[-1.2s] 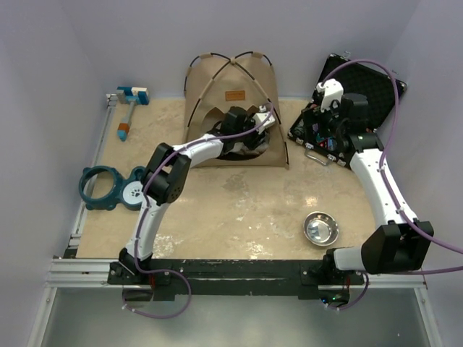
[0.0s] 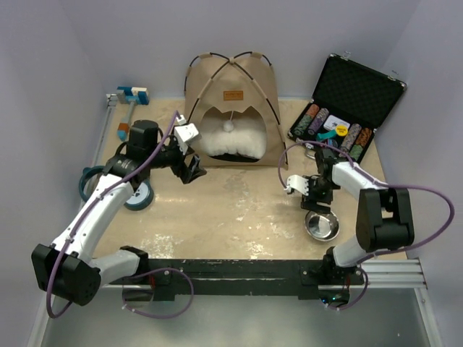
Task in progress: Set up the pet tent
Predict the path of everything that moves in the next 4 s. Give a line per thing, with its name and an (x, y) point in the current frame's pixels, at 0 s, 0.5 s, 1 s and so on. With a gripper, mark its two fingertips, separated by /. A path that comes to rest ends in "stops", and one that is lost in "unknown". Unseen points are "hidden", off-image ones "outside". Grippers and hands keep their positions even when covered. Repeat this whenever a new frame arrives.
stainless steel pet bowl: (322, 225) (281, 193) (228, 152) (214, 149) (167, 156) (122, 162) (92, 168) (92, 174) (92, 180)
robot's left gripper: (195, 152)/(206, 171) (178, 154)/(192, 168) (187, 155)/(201, 168) (198, 145)/(202, 147) (152, 150)/(152, 150) (89, 163)/(89, 163) (85, 160)/(85, 160) (85, 162)/(85, 164) (74, 112)/(88, 135)
robot's right gripper: (319, 214)/(319, 197) (277, 184)/(277, 184) (236, 147)/(237, 147) (227, 146)/(228, 146) (212, 122)/(232, 109) (210, 140)/(223, 121) (209, 145)/(220, 125) (207, 149)/(218, 130) (208, 142)/(220, 121)

